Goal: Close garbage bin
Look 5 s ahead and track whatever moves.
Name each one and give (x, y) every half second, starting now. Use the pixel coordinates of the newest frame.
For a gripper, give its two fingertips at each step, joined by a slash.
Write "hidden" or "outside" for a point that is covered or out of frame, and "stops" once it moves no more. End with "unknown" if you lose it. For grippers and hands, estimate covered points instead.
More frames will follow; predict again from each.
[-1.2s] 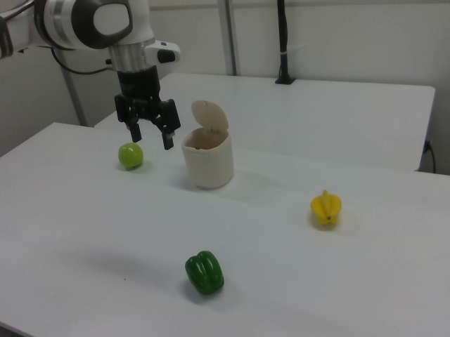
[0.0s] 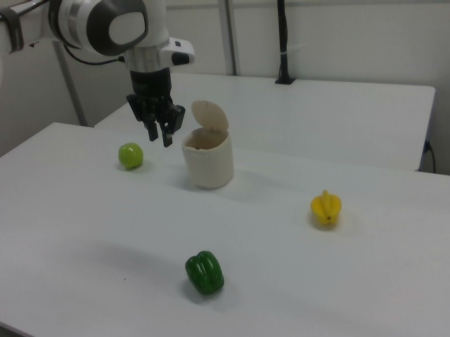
white garbage bin lid: (210, 117) (210, 117) (210, 117) (210, 117) (210, 117) (210, 117) (210, 117) (209, 122) (208, 128) (207, 134) (207, 136)
gripper: (169, 144)/(155, 139) (173, 130)/(173, 130) (192, 99)/(191, 99) (216, 84)/(215, 84) (209, 75)/(209, 75) (209, 87)/(209, 87) (211, 95)/(211, 95) (215, 98)/(215, 98) (208, 114)/(207, 114) (200, 136)/(200, 136) (200, 145)/(200, 145)

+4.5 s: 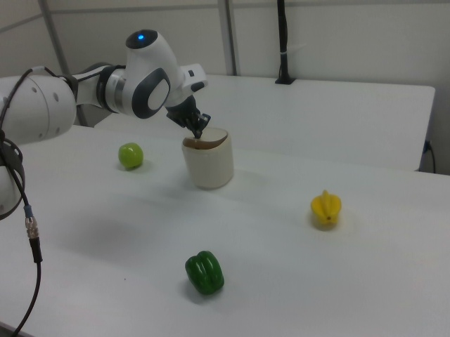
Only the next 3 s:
gripper: (200, 135)/(200, 135) (200, 145)/(200, 145) (200, 145)/(200, 145) (180, 142)/(177, 142) (167, 147)/(155, 144) (162, 144)/(134, 132) (161, 146)/(134, 134)

